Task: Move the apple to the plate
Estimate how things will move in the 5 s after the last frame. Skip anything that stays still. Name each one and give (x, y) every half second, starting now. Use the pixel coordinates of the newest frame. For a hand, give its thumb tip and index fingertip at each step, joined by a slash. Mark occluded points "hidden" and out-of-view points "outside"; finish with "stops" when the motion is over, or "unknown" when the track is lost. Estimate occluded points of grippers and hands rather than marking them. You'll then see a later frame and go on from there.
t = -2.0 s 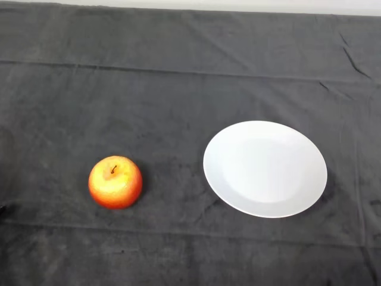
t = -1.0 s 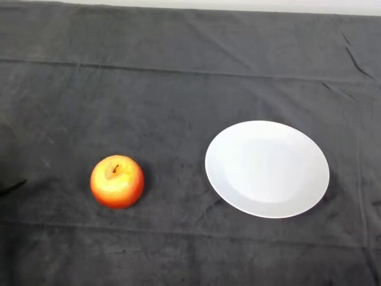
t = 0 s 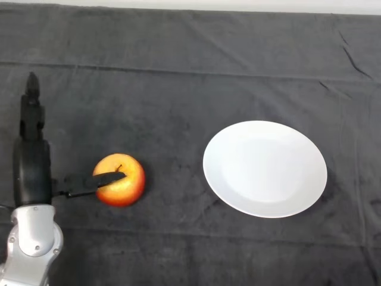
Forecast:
red and yellow apple: (119, 180) (142, 178) (157, 178) (152, 158) (167, 155) (173, 147) (173, 150) (170, 150) (176, 158) (181, 147) (181, 139)
black robot hand: (125, 175)/(32, 73) (146, 199)/(73, 87) (152, 208)/(86, 105) (146, 182)/(136, 151) (149, 160)/(146, 133) (166, 192)/(114, 84) (170, 193)/(114, 87) (188, 193)/(141, 89) (196, 185)/(185, 126) (199, 174)/(193, 116) (201, 167)/(192, 108)

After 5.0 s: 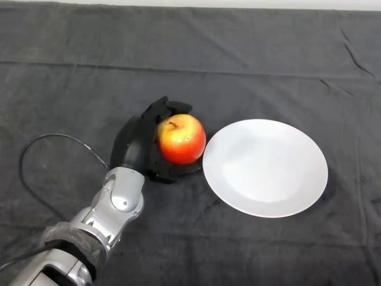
red and yellow apple: (181, 139) (206, 129) (240, 130) (261, 153) (258, 160) (263, 160) stops
black robot hand: (201, 167)/(192, 108) (224, 159)/(219, 95) (254, 162)/(256, 97) (270, 187)/(282, 121) (264, 195)/(278, 118) (251, 186)/(262, 67) (205, 119)/(162, 0) (151, 124)/(64, 0) (79, 142)/(0, 24) (14, 149)/(0, 42) (5, 152)/(0, 51)

